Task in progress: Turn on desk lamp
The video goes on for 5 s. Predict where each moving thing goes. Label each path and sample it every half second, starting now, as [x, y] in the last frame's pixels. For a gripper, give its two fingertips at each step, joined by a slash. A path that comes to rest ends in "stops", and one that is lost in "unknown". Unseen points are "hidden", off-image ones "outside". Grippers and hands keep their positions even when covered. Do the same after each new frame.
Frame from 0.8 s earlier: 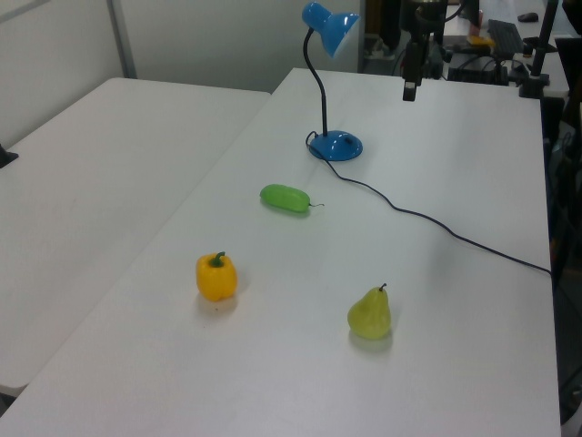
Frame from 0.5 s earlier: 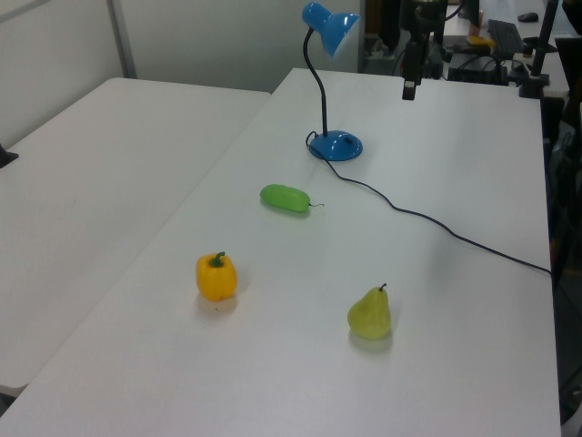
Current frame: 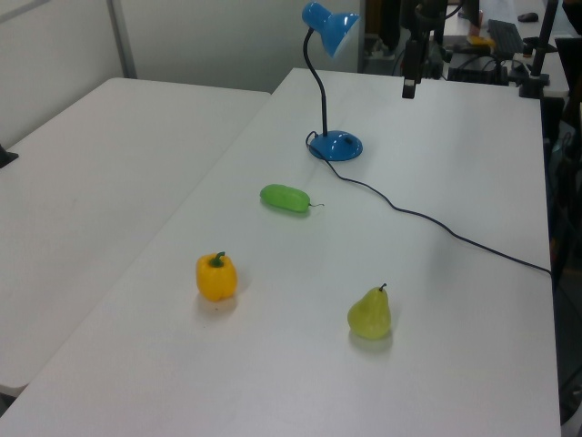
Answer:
gripper: [416, 85]/[409, 99] [415, 90]/[410, 101] [412, 98]/[411, 100] [412, 98]/[412, 98] [413, 94]/[413, 94] [398, 104]/[398, 104] [373, 121]/[373, 121] [358, 126]/[358, 126] [353, 130]/[353, 130] stops

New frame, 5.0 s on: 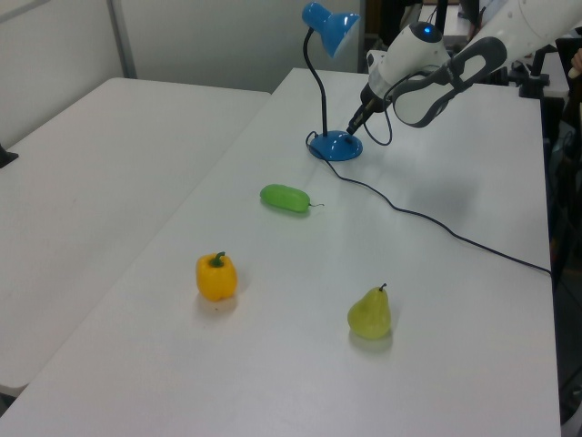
gripper: [351, 132]/[351, 132] [349, 134]/[348, 134] [349, 136]/[349, 136] [349, 136]/[349, 136] [348, 136]/[348, 136] [347, 136]/[347, 136] [349, 135]/[348, 135] [380, 131]/[376, 135] [420, 99]/[405, 114] [418, 75]/[397, 88] [411, 83]/[392, 97]

